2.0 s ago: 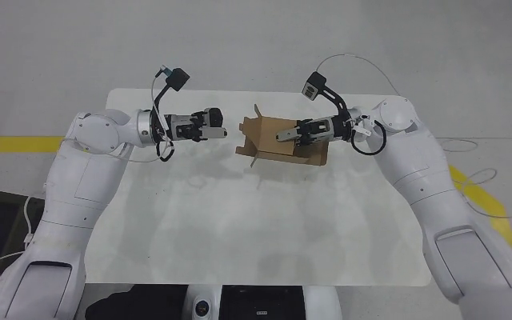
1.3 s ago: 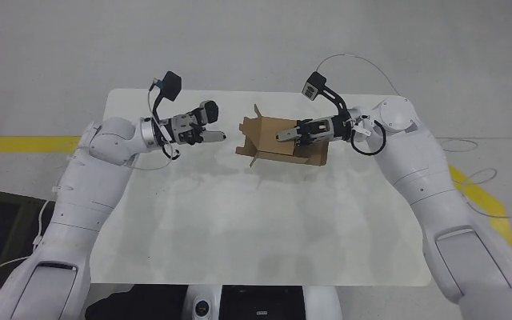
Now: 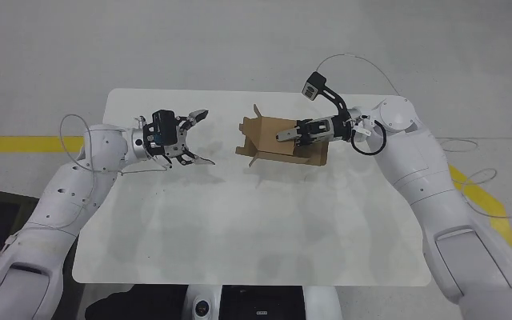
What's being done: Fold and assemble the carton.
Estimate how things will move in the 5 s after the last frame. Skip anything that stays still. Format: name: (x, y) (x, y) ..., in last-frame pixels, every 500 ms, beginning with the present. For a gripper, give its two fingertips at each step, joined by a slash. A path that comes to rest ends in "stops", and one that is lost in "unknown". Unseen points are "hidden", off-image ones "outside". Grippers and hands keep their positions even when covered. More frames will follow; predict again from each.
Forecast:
brown cardboard carton: (282, 141) (279, 142) (277, 144) (275, 146) (273, 148) (272, 150) (273, 150) (274, 150) (272, 152) (270, 158) (266, 166)
robot's left gripper: (208, 110)/(214, 165) (212, 116)/(217, 170) (216, 123)/(221, 176) (236, 143)/(234, 195) (246, 142)/(242, 197) (250, 141)/(246, 196) (253, 148)/(253, 181) (247, 147)/(246, 181) (242, 139)/(242, 164) (251, 140)/(252, 163) (236, 122)/(239, 167)
robot's right gripper: (276, 138)/(276, 138) (276, 138)/(276, 138) (272, 139)/(272, 139) (268, 144)/(268, 144) (265, 146)/(265, 147) (264, 148)/(264, 149) stops

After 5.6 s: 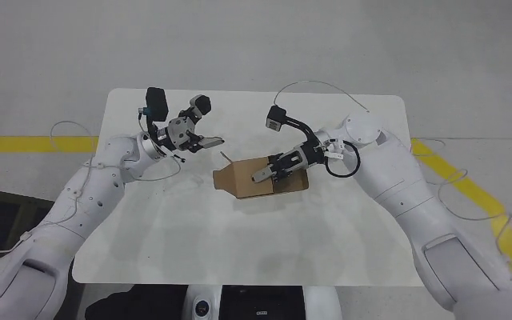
brown cardboard carton: (261, 176) (262, 173) (264, 170) (263, 170) (262, 169) (269, 160) (269, 156) (266, 156) (274, 153) (271, 157) (269, 154)
robot's left gripper: (208, 98)/(223, 142) (219, 108)/(229, 153) (226, 122)/(234, 169) (232, 119)/(239, 167) (233, 118)/(240, 166) (226, 114)/(235, 161) (224, 116)/(232, 166) (235, 115)/(242, 164) (218, 110)/(228, 158) (216, 103)/(226, 156) (213, 105)/(225, 151)
robot's right gripper: (252, 180)/(252, 180) (257, 174)/(257, 174) (258, 170)/(258, 170) (253, 174)/(253, 174) (251, 175)/(251, 175) (259, 162)/(259, 162) (260, 154)/(260, 154) (254, 157)/(254, 157) (265, 150)/(265, 150) (259, 158)/(259, 158) (259, 155)/(259, 155)

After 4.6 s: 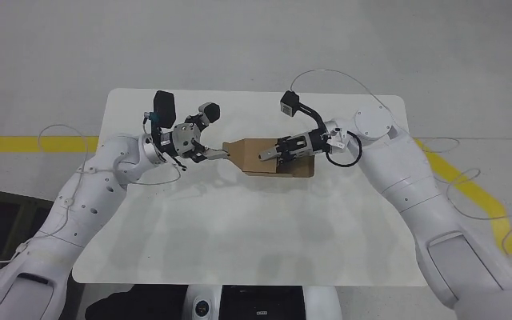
brown cardboard carton: (270, 158) (269, 154) (269, 153) (268, 155) (269, 155) (272, 157) (273, 161) (270, 165) (270, 174) (268, 182) (268, 183)
robot's left gripper: (218, 106)/(229, 156) (212, 106)/(224, 151) (214, 111)/(226, 154) (227, 113)/(237, 157) (234, 111)/(243, 157) (216, 110)/(228, 154) (227, 132)/(233, 184) (242, 142)/(242, 196) (245, 143)/(246, 194) (248, 155)/(246, 204) (248, 158)/(249, 206)
robot's right gripper: (259, 157)/(259, 157) (259, 154)/(259, 155) (256, 153)/(256, 153) (253, 155)/(253, 155) (251, 157)/(251, 157) (258, 157)/(258, 157) (258, 159)/(258, 159) (255, 163)/(255, 163) (253, 174)/(253, 174) (259, 168)/(266, 180) (259, 167)/(260, 178)

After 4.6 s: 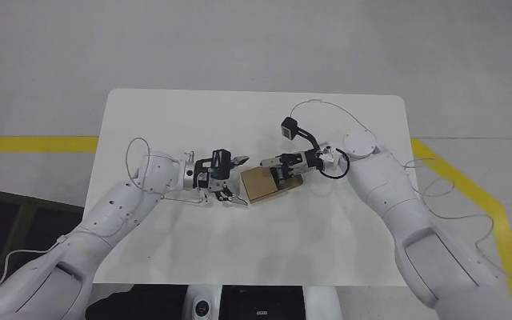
brown cardboard carton: (268, 183) (269, 183) (269, 183) (269, 183) (268, 183) (267, 182) (268, 180) (268, 178) (269, 173) (272, 174) (275, 175)
robot's left gripper: (248, 157)/(246, 205) (249, 158)/(250, 207) (247, 156)/(248, 205) (248, 160)/(251, 208) (252, 159)/(255, 206) (250, 158)/(253, 204) (250, 157)/(253, 203) (248, 157)/(251, 204) (248, 157)/(251, 203) (250, 155)/(254, 201) (252, 149)/(255, 196)
robot's right gripper: (262, 164)/(268, 178) (259, 171)/(260, 182) (268, 165)/(270, 181) (265, 166)/(266, 182) (265, 163)/(258, 183) (260, 161)/(252, 182) (258, 159)/(251, 178) (255, 159)/(248, 178) (256, 154)/(249, 169) (257, 158)/(255, 174) (265, 164)/(266, 177)

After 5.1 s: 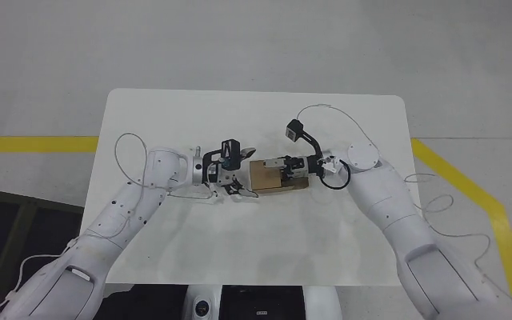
robot's right gripper: (266, 163)/(267, 176) (280, 168)/(285, 178) (289, 186)/(294, 187) (292, 193)/(293, 193) (286, 186)/(286, 186) (275, 181)/(276, 181) (279, 179)/(279, 179) (298, 168)/(298, 168) (291, 168)/(291, 168) (282, 179)/(283, 179) (277, 181)/(277, 181)

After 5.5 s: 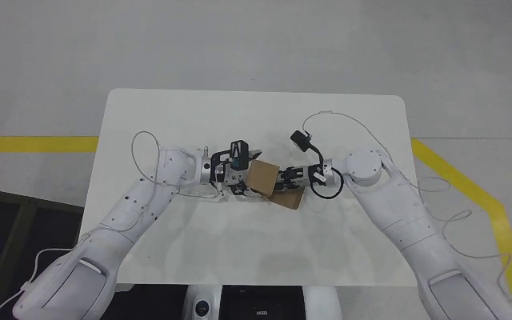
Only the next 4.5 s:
robot's right gripper: (268, 181)/(269, 181) (275, 177)/(275, 177) (280, 178)/(281, 178) (285, 191)/(285, 191) (279, 183)/(279, 183) (272, 180)/(272, 180) (268, 179)/(268, 179) (271, 175)/(271, 175) stops

